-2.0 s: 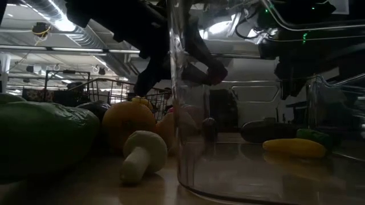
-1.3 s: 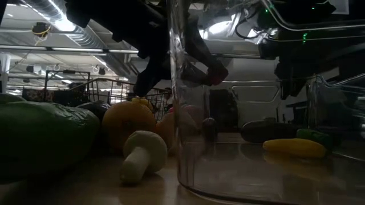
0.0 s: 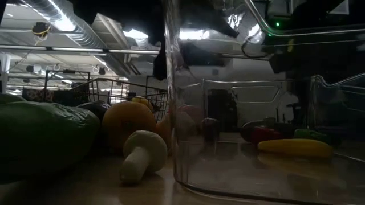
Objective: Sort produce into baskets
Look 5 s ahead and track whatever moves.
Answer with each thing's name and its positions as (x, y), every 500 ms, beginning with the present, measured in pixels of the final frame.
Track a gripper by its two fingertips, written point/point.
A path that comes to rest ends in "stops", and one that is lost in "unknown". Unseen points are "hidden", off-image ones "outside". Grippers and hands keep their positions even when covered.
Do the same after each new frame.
small red pepper: (266, 137) (266, 137) (266, 137) (266, 137) (266, 137) (266, 137) (266, 137) (266, 137) (266, 137) (277, 136) (295, 136)
dark purple eggplant: (270, 132) (270, 132) (270, 132) (270, 116) (268, 94) (264, 61) (262, 45) (265, 52) (268, 60) (259, 84) (252, 122)
yellow corn cob: (295, 148) (295, 148) (295, 148) (295, 148) (295, 148) (295, 148) (295, 148) (295, 148) (295, 148) (295, 148) (306, 149)
small green pepper: (312, 139) (312, 139) (312, 139) (312, 139) (312, 139) (312, 139) (312, 139) (312, 139) (312, 139) (319, 140) (329, 141)
robot's left gripper: (223, 61)/(236, 34) (222, 49)/(233, 24) (222, 49)/(233, 24) (222, 50)/(233, 25) (221, 52)/(232, 30) (215, 17)/outside (204, 23)/(211, 6) (200, 34)/(206, 20) (192, 45)/(198, 33) (188, 51)/(194, 38) (168, 72)/(171, 62)
robot's right gripper: (326, 99)/(309, 115) (319, 119)/(296, 129) (324, 140)/(298, 139) (314, 134)/(305, 134) (296, 74)/(290, 75) (286, 38)/(280, 44) (309, 34)/(300, 44) (315, 48)/(305, 58) (314, 48)/(305, 58) (309, 51)/(299, 63) (309, 51)/(288, 73)

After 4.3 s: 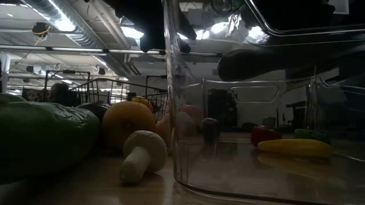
small red pepper: (266, 137) (293, 136) (298, 137) stops
dark purple eggplant: (266, 63) (250, 116) (255, 132) stops
yellow corn cob: (295, 148) (295, 148) (323, 151) (327, 152) (331, 153) stops
small green pepper: (312, 139) (330, 142) (327, 140) stops
large smooth green gourd: (41, 140) (41, 140) (41, 140) (41, 140) (41, 140) (41, 140) (41, 140) (41, 140) (43, 141) (48, 142) (51, 142)
robot's left gripper: (189, 50)/(194, 38) (185, 55)/(190, 43) (130, 95)/(128, 91) (119, 99)/(114, 98) (119, 98)/(109, 98) (116, 98)/(107, 97) (116, 98)/(107, 97) (112, 108)/(99, 109) (115, 120)/(99, 123) (116, 123)/(105, 126) (141, 95)/(135, 94)
robot's right gripper: (308, 52)/(300, 62) (308, 53)/(290, 71) (309, 51)/(288, 73) (309, 51)/(288, 73) (309, 51)/(288, 73) (309, 51)/(288, 73) (309, 51)/(288, 73) (308, 52)/(287, 73) stops

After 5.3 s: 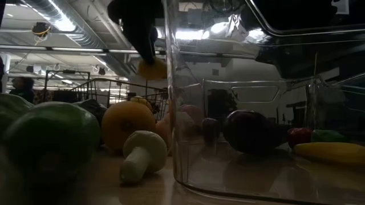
clear plastic bin: (267, 99) (267, 99) (267, 99) (267, 99) (266, 99) (263, 100) (260, 101) stops
yellow lemon: (153, 69) (123, 77) (122, 83) (121, 97) (119, 106) stops
small red fruit: hidden hidden hidden hidden hidden hidden hidden hidden hidden (220, 80) (167, 43)
robot's left gripper: (155, 66)/(151, 65) (126, 74)/(124, 74) (125, 75)/(123, 76) (125, 75)/(123, 76) (125, 75)/(125, 76) (124, 75)/(125, 76) (124, 75)/(126, 76) (129, 75)/(130, 76) (128, 72)/(130, 72) (118, 46)/(120, 41) (107, 32)/(107, 21)
robot's right gripper: (305, 56)/(285, 75) (296, 65)/(278, 79) (286, 73)/(271, 82) (286, 73)/(271, 82) (267, 82)/(254, 82) (270, 114)/(256, 110) (265, 129)/(253, 125) (264, 135)/(254, 131) (261, 131)/(256, 129) (226, 81)/(223, 79) (162, 23)/(164, 22)

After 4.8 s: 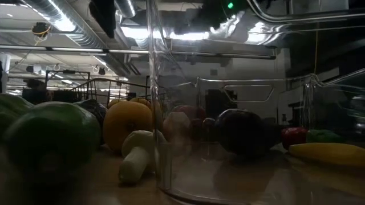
small red fruit: (173, 32) (158, 60) (149, 72) hidden hidden hidden hidden hidden hidden hidden hidden
robot's left gripper: (112, 38)/(113, 30) (95, 22)/(93, 6) (72, 7)/outside (59, 13)/outside (47, 19)/(33, 1) (43, 31)/(23, 19) (55, 30)/(15, 6) (60, 38)/(5, 22) (56, 68)/outside (53, 88)/outside (45, 103)/outside
robot's right gripper: (178, 30)/(179, 29) (150, 49)/(153, 47) (148, 70)/(151, 67) (148, 71)/(154, 67) (146, 72)/(155, 66) (146, 72)/(155, 66) (147, 73)/(155, 67) (149, 51)/(158, 47) (184, 25)/(185, 23) (215, 14)/(213, 16) (223, 25)/(219, 27)

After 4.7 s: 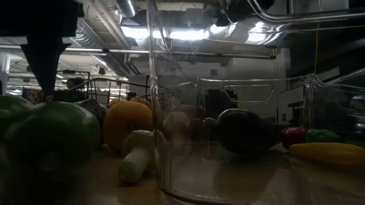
dark purple eggplant: (247, 132) (247, 132) (247, 132) (247, 132) (247, 132) (247, 132) (247, 132) (247, 132) (247, 132) (262, 133) (280, 135)
small green pepper: (323, 140) (323, 140) (323, 140) (323, 140) (323, 140) (323, 140) (323, 140) (323, 140) (323, 140) (327, 140) (332, 140)
large green bell pepper: (14, 121) (15, 122) (16, 122) (15, 123) (24, 112) (48, 82) (73, 51) (155, 18) (205, 31) (216, 62) (221, 96)
robot's left gripper: (49, 96)/outside (48, 107)/outside (54, 110)/outside (45, 129)/outside (31, 132)/outside (33, 123)/(4, 132) (94, 64)/(92, 53) (185, 11)/outside (229, 8)/outside (230, 37)/(244, 11) (211, 30)/(222, 6)
robot's right gripper: (221, 21)/(217, 23) (223, 25)/(219, 27) (224, 26)/(220, 28) (228, 30)/(222, 31) stops

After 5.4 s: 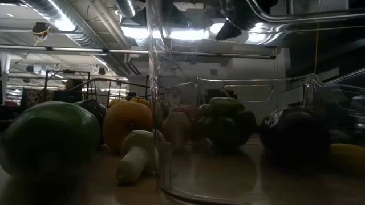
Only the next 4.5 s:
robot's left gripper: (189, 22)/(195, 2) (189, 26)/(195, 9) (188, 29)/(196, 9) (186, 50)/(196, 39) (184, 65)/(195, 57) (182, 95)/(196, 96) (178, 103)/(194, 106) (178, 108)/(192, 112) (185, 103)/(200, 104) (183, 102)/(198, 104)
robot's right gripper: (221, 36)/(217, 37) (217, 59)/(214, 58) stops

